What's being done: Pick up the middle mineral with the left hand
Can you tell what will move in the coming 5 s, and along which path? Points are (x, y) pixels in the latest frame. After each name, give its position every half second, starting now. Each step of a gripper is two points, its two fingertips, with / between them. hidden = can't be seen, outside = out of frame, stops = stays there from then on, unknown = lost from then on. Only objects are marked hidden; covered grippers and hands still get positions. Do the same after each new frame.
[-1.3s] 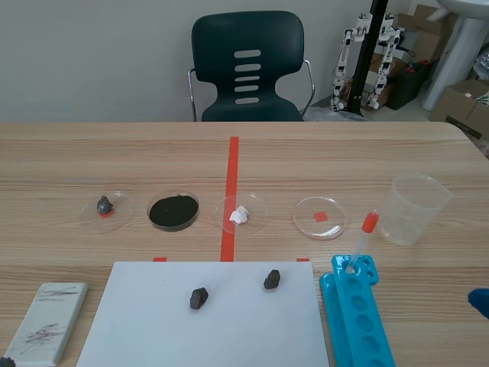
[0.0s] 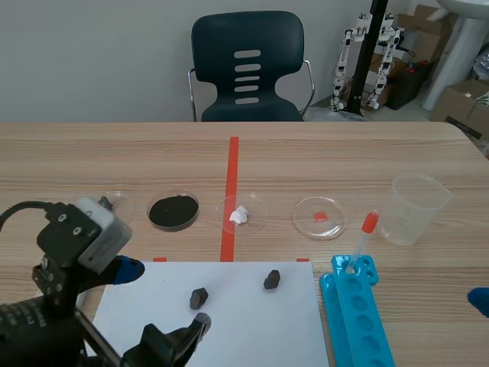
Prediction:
dark gray mineral: (199, 298) hidden (199, 298) hidden hidden hidden hidden hidden hidden hidden (178, 272)
robot's left gripper: (142, 275)/(199, 316) (130, 261)/(196, 265) (143, 289)/(208, 291) (169, 286)/(230, 290) (181, 286)/(223, 289) (184, 294)/(214, 296) (194, 295)/(203, 296) (193, 288)/(202, 289) (162, 221)/(172, 223) (149, 201)/(160, 207) (169, 269)/(179, 280)

